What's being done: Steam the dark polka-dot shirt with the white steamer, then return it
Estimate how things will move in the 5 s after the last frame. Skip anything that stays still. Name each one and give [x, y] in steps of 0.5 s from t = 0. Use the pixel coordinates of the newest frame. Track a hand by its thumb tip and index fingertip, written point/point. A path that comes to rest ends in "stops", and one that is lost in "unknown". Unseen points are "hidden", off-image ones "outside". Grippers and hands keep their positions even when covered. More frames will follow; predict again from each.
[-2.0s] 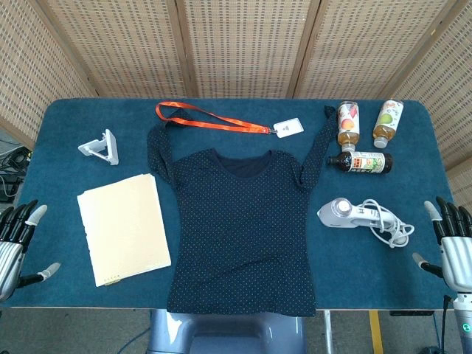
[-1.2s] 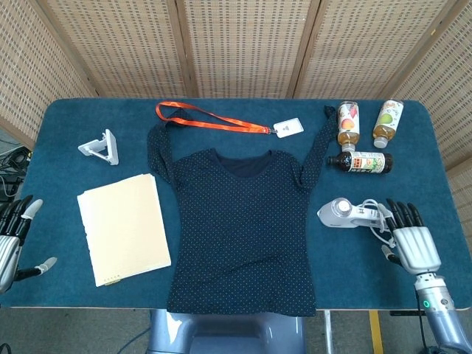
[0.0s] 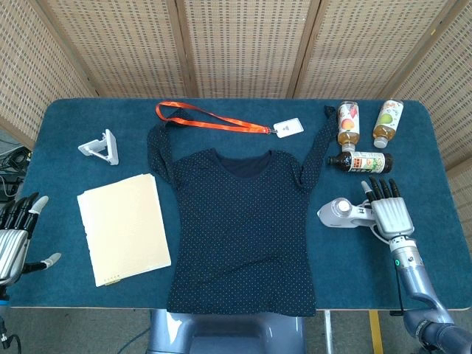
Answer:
white handheld steamer: [360, 217] [360, 215] [354, 211] [339, 196] [299, 191] [238, 210] [237, 222] [273, 212] [285, 212] [268, 222] [254, 238]
left robot hand: [60, 254]/[47, 197] [62, 254]/[49, 196] [63, 253]/[52, 196] [64, 253]/[53, 195] [63, 251]/[50, 193] [58, 247]/[41, 190] [58, 246]/[41, 190] [61, 247]/[48, 191] [66, 249]/[53, 192] stops
right robot hand: [369, 219]/[363, 182] [368, 215]/[362, 176] [364, 215]/[361, 194] [356, 203]/[349, 179] [316, 197]/[305, 173] [247, 212]/[234, 192] [241, 224]/[229, 209] [282, 217]/[269, 201] [295, 216]/[282, 200] [277, 226]/[264, 209] [263, 242]/[250, 224]

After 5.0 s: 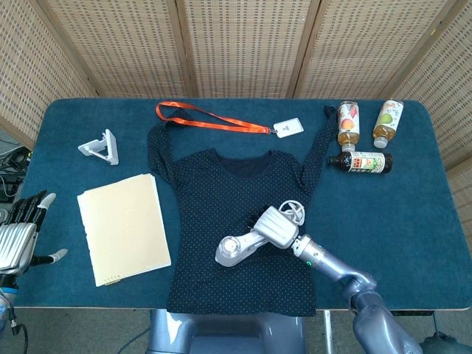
white handheld steamer: [254, 238] [276, 230] [292, 227] [281, 245] [271, 262] [291, 246] [310, 235] [293, 253] [288, 262] [307, 238] [334, 203]
left robot hand: [66, 250]/[55, 194] [67, 250]/[56, 194] [69, 250]/[59, 194] [71, 252]/[61, 196] [70, 252]/[60, 196] [72, 252]/[63, 196] [74, 253]/[65, 196] [73, 253]/[64, 196] [73, 253]/[63, 196] [74, 253]/[65, 197] [76, 255]/[68, 198]
right robot hand: [263, 242]/[250, 224] [285, 234]/[274, 215] [301, 231]/[289, 211] [288, 247]/[275, 229] [276, 264]/[261, 246] [298, 249]/[285, 228] [316, 238]/[304, 216] [297, 255]/[283, 237] [291, 264]/[276, 246] [313, 241]/[300, 220] [343, 208]/[332, 188]

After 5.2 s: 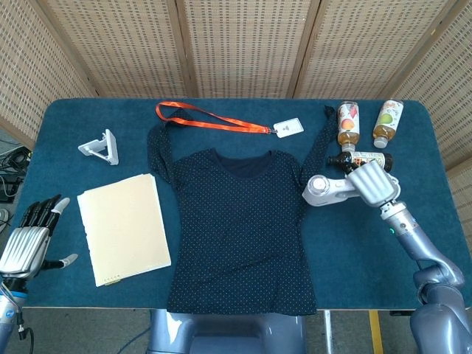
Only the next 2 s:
white handheld steamer: [345, 190] [363, 187] [369, 187] stops
left robot hand: [77, 255]/[69, 198] [76, 255]/[67, 198] [76, 256]/[68, 198] [72, 257]/[63, 200] [67, 260]/[56, 203]
right robot hand: [355, 195]/[344, 175] [370, 191]/[361, 167] [376, 186]/[372, 151] [381, 192]/[376, 155] [374, 223]/[372, 177]

